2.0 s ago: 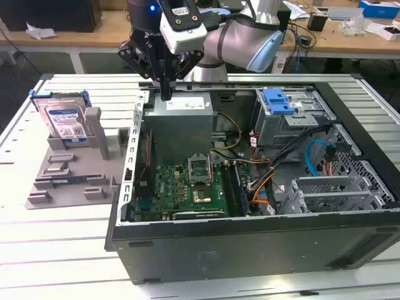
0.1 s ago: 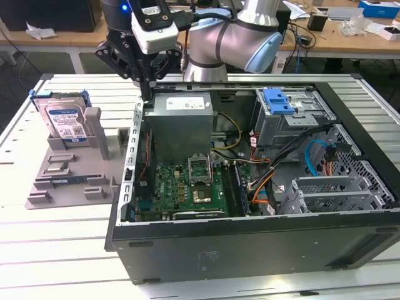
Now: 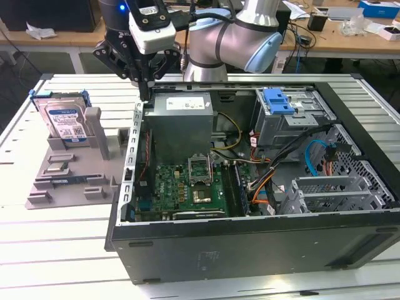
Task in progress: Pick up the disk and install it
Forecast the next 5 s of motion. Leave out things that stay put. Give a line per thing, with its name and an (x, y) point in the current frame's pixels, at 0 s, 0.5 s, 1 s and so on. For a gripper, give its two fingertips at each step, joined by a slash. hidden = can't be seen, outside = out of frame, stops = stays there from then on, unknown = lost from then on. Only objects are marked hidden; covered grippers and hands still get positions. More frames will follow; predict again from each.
gripper: (151, 100)/(150, 100) (146, 100)/(145, 100) (140, 100)/(140, 100) (134, 100)/(134, 100) (129, 100)/(129, 100) (123, 100)/(123, 100) (119, 100)/(119, 100) (115, 100)/(115, 100) (111, 100)/(111, 100) (108, 100)/(108, 100) (103, 100)/(103, 100)

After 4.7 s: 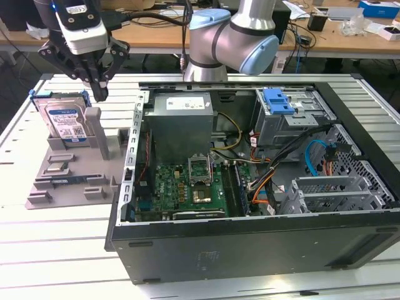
gripper: (106, 100)/(106, 100) (101, 100)/(101, 100) (99, 100)/(99, 100) (97, 100)/(97, 100) (92, 100)/(92, 100) (89, 100)/(89, 100) (85, 101)/(85, 101) (81, 101)/(81, 101) (77, 101)/(77, 101) (73, 101)/(73, 101) (69, 101)/(69, 101)

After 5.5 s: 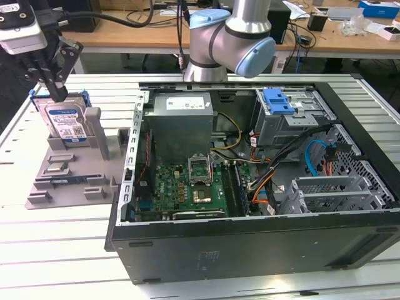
gripper: (64, 101)/(64, 101) (58, 100)/(58, 100) (52, 96)/(52, 96) (43, 95)/(43, 95) (36, 95)/(36, 95) (31, 95)/(30, 95) (24, 96)/(24, 96) (20, 97)/(20, 97) stops

